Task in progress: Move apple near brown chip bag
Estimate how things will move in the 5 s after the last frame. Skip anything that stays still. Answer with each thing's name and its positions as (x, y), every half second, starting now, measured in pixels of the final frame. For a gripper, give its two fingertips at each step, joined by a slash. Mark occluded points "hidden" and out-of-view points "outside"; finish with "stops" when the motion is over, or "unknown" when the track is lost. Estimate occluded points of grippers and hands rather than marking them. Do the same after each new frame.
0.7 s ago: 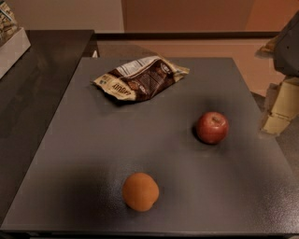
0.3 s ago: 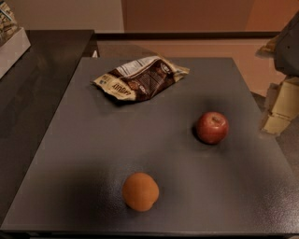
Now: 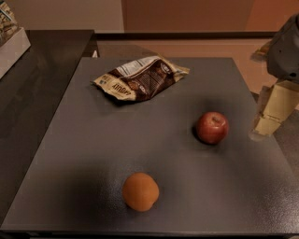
red apple: (212, 128) (212, 128) (212, 128) (212, 128) (210, 126) (208, 122) (205, 119) (201, 106) (196, 98) (190, 92) (185, 89)
robot gripper: (256, 137)/(253, 57) (238, 144)/(240, 70) (226, 152)/(230, 83) (218, 159)/(224, 94) (212, 155)/(218, 100) (207, 146)/(213, 103) (201, 136)/(208, 106) (197, 123)/(204, 95) (190, 114)/(198, 87) (185, 107)/(192, 82) (180, 104)/(188, 79)

